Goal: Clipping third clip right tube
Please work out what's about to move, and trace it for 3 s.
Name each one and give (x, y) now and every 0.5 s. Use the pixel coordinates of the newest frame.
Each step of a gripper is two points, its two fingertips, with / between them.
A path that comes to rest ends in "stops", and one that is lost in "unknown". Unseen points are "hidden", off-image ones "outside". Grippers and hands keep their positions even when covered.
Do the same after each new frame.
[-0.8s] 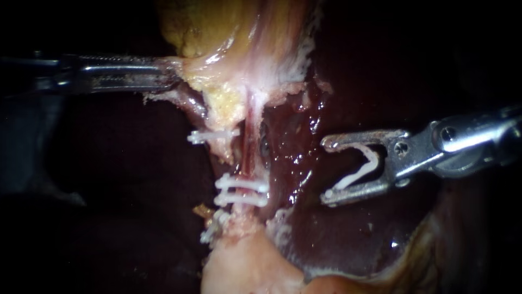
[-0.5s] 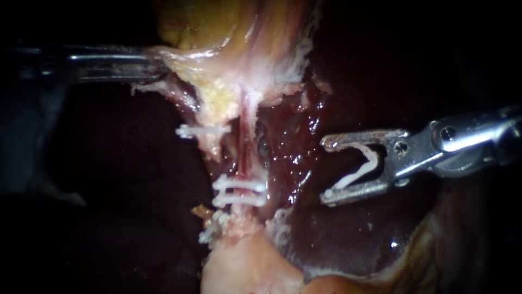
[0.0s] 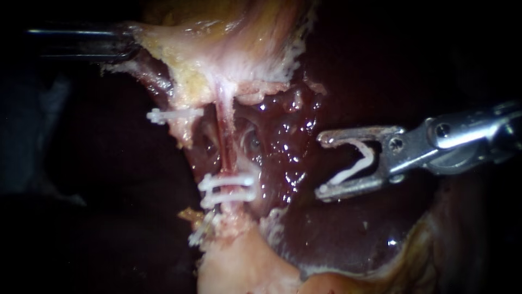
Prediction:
white surgical clip: (352, 163) (300, 153) (255, 145) (229, 141) (221, 141) (218, 140) (215, 138)
right gripper: (319, 138)/(316, 194) (273, 132)/(264, 181) (232, 124)/(219, 169) (205, 122)/(192, 164) (195, 130)/(183, 164) (190, 132)/(181, 157) (185, 134)/(179, 150)

